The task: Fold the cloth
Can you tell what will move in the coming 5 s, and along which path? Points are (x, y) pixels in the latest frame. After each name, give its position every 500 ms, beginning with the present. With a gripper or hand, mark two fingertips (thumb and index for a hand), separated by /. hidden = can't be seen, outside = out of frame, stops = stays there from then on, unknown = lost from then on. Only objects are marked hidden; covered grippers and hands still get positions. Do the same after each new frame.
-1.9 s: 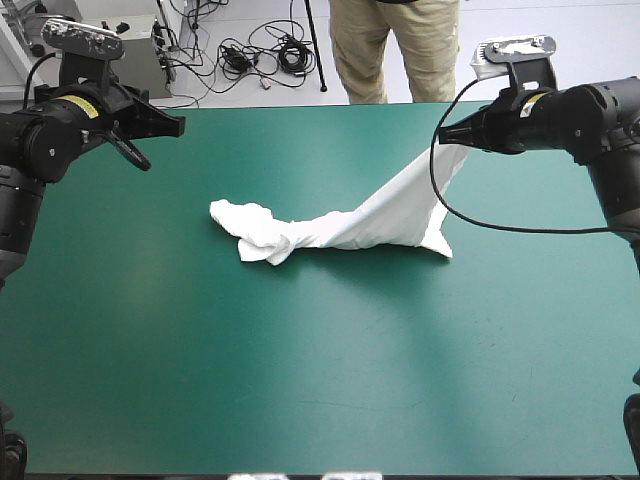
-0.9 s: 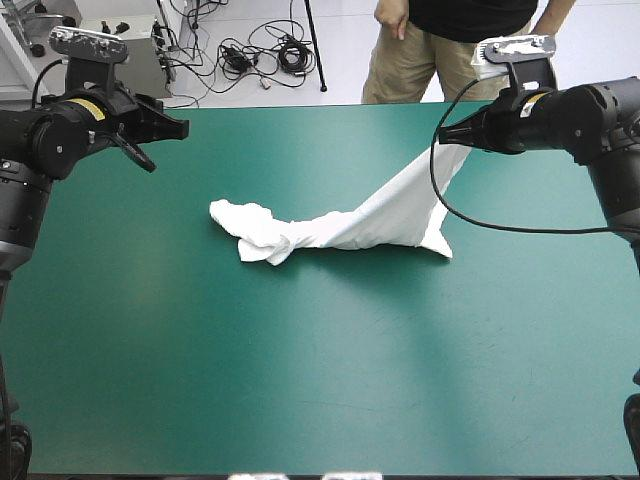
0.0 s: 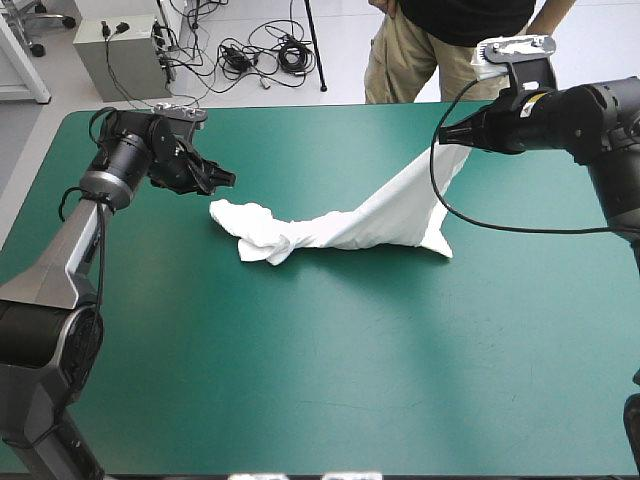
white cloth: (360, 215) (360, 216) (361, 218) (344, 214) (321, 192) (328, 177) (361, 264) (371, 281) stops
left gripper: (194, 175)/(215, 178) (211, 202)/(229, 207) (225, 210)/(228, 213) (214, 182)/(217, 185) (175, 120)/(178, 124) (144, 62)/(146, 70) (166, 143)/(168, 151) (210, 172)/(213, 177) (231, 185)/(241, 188) (222, 192)/(246, 193) (204, 163)/(235, 166)
right gripper: (459, 137)/(462, 134) (459, 138)/(462, 135) (459, 140)/(462, 137) (459, 142)/(462, 139) (473, 118)/(476, 114) (515, 75)/(517, 68) (550, 160)/(553, 151) (491, 182)/(494, 176) (447, 192)/(457, 189) (436, 201)/(458, 199) (442, 183)/(471, 179)
hand on the left: (392, 16)/(385, 12) (389, 24)/(382, 21) (391, 25)/(384, 22) (393, 28)/(385, 25) (394, 30)/(386, 27) (393, 31)/(385, 28) (393, 32)/(385, 29) (393, 29)/(386, 28) (394, 22)/(387, 21) (396, 9)/(388, 8) (359, 23)/(351, 25)
hand on the right: (524, 42)/(528, 51) (526, 43)/(530, 53) (529, 46)/(533, 56) (530, 50)/(534, 61) (530, 54)/(534, 64) (528, 57)/(531, 67) (525, 61)/(528, 71) (524, 61)/(527, 71) (521, 61)/(524, 71) (517, 60)/(520, 70) (497, 47)/(501, 56)

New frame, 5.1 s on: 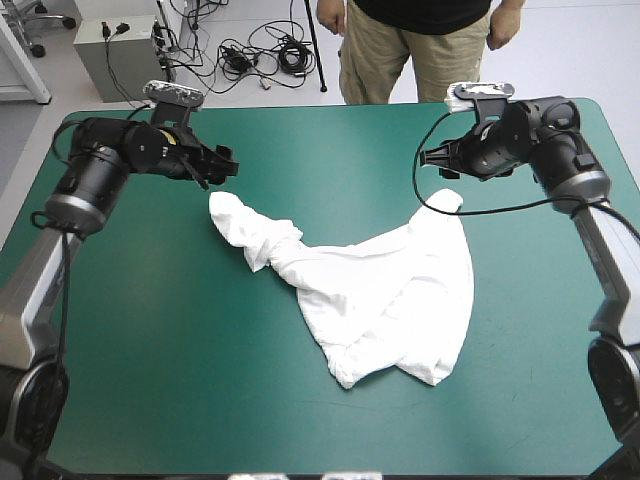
white cloth: (370, 285) (370, 285) (370, 285) (370, 285) (370, 285) (370, 285) (370, 285) (370, 284) (335, 266) (331, 206) (338, 140)
left gripper: (197, 149)/(229, 153) (174, 153)/(205, 157) (201, 186)/(231, 191) (210, 197)/(232, 203) (213, 204)/(226, 208) (216, 211)/(221, 214) (217, 212)/(220, 215) (215, 218)/(218, 221) (188, 191)/(191, 194) (125, 113)/(129, 119) (60, 29)/(65, 38)
right gripper: (447, 174)/(477, 168) (478, 224)/(509, 217) (483, 238)/(515, 231) (471, 275)/(503, 266) (456, 319)/(486, 307) (440, 362)/(470, 349) (429, 382)/(457, 370) (432, 372)/(440, 369) (440, 265)/(443, 261) (493, 139)/(496, 135) (586, 27)/(590, 24)
hand on the left: (342, 32)/(335, 34) (313, 50)/(304, 51) (311, 49)/(303, 50) (316, 45)/(308, 46) (323, 41)/(315, 42) (330, 36)/(322, 37) (333, 36)/(325, 37) (335, 37)/(327, 38) (337, 38)/(329, 40) (334, 41)/(326, 42) (336, 43)/(328, 45)
hand on the right: (488, 41)/(493, 50) (452, 11)/(455, 18) (450, 15)/(453, 22) (456, 21)/(459, 29) (465, 28)/(468, 36) (473, 35)/(476, 43) stops

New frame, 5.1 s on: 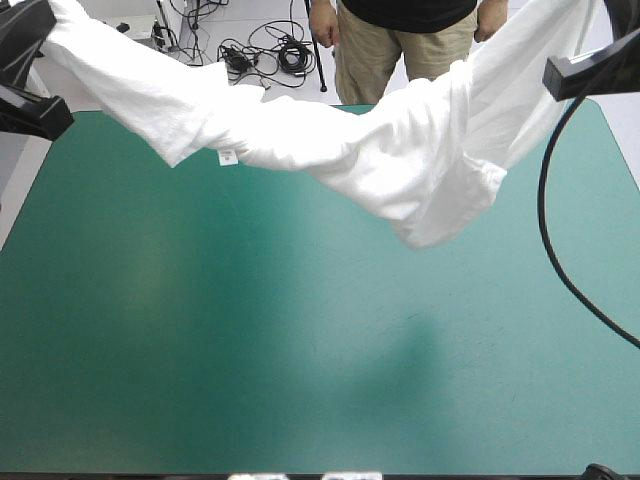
white cloth: (340, 125) (345, 211) (354, 265) (358, 257) stops
left gripper: (46, 10)/(51, 20) (123, 127)/(126, 136) (197, 199)/(200, 203) (207, 215)/(210, 218) (183, 194)/(198, 199) (154, 167)/(184, 174) (157, 187)/(187, 193) (181, 210)/(208, 212) (192, 217)/(211, 219) (202, 221)/(210, 223) (207, 223)/(210, 226)
right gripper: (606, 2)/(611, 0) (522, 127)/(526, 120) (446, 191)/(450, 187) (435, 181)/(439, 178) (446, 184)/(461, 179) (461, 189)/(490, 181) (479, 217)/(510, 209) (483, 224)/(513, 216) (466, 251)/(496, 241) (440, 289)/(470, 277) (414, 314)/(442, 303)

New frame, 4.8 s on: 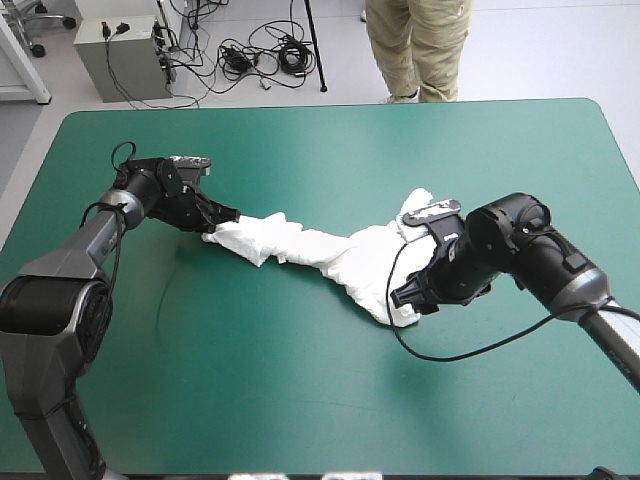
white cloth: (359, 256) (359, 256) (359, 253) (349, 204) (339, 154) (320, 139) (349, 259) (357, 281) stops
left gripper: (207, 223)/(210, 226) (207, 223)/(210, 226) (206, 221)/(209, 224) (157, 144)/(160, 149) (108, 66)/(112, 74) outside (173, 178)/(176, 183) (209, 195)/(212, 198) (203, 192)/(224, 194) (200, 189)/(227, 190) (202, 187)/(229, 188)
right gripper: (426, 310)/(455, 297) (399, 319)/(426, 310) (406, 307)/(411, 305) (444, 209)/(450, 204) (483, 110)/(488, 103) (542, 42)/(551, 33) (436, 169)/(441, 163) (406, 193)/(410, 189) (410, 201)/(432, 197) (428, 205)/(458, 200) (451, 207)/(483, 200)

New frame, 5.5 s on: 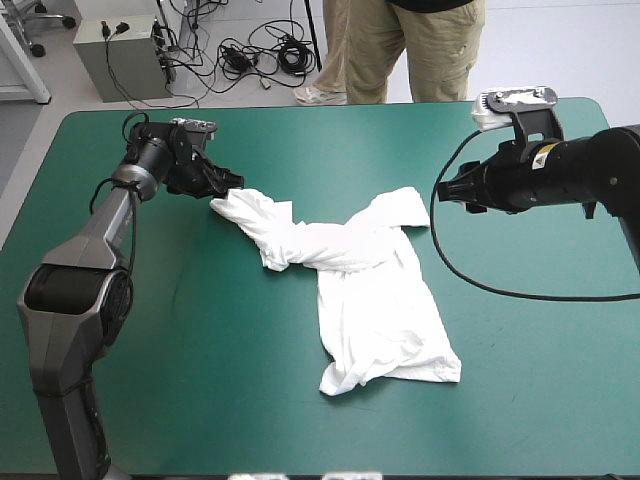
white cloth: (357, 282) (357, 282) (357, 282) (358, 281) (360, 280) (354, 263) (342, 209) (329, 161) (332, 220) (334, 279) (336, 297)
left gripper: (204, 185)/(230, 186) (218, 192)/(231, 194) (229, 198)/(232, 201) (229, 198)/(232, 201) (229, 198)/(232, 201) (218, 180)/(221, 183) (147, 109)/(150, 115) (60, 42)/(64, 51) (114, 119)/(118, 126) (169, 196)/(172, 201) (194, 221)/(200, 224)
right gripper: (473, 208)/(506, 200) (460, 253)/(491, 243) (450, 296)/(478, 285) (453, 326)/(470, 319) (456, 356)/(463, 353) (450, 295)/(454, 291) (481, 156)/(485, 150) (528, 42)/(532, 33) (486, 119)/(490, 112) (444, 196)/(448, 191) (419, 222)/(426, 219)

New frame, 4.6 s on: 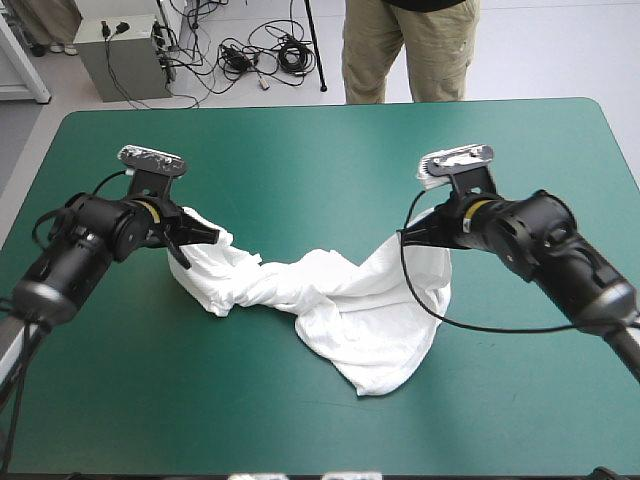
left gripper: (184, 217)/(187, 221) (195, 221)/(205, 225) (198, 221)/(220, 226) (174, 194)/(202, 196) (134, 224)/(164, 230) (166, 252)/(193, 258) (190, 277)/(215, 284) (207, 296)/(224, 303) (211, 294)/(215, 296) stops
right gripper: (433, 217)/(437, 213) (419, 219)/(430, 215) (422, 208)/(444, 204) (438, 202)/(466, 196) (468, 243)/(499, 236) (468, 250)/(499, 243) (467, 250)/(498, 243) (458, 265)/(489, 257) (405, 343)/(433, 329) (373, 382)/(398, 368) (362, 390)/(384, 379)

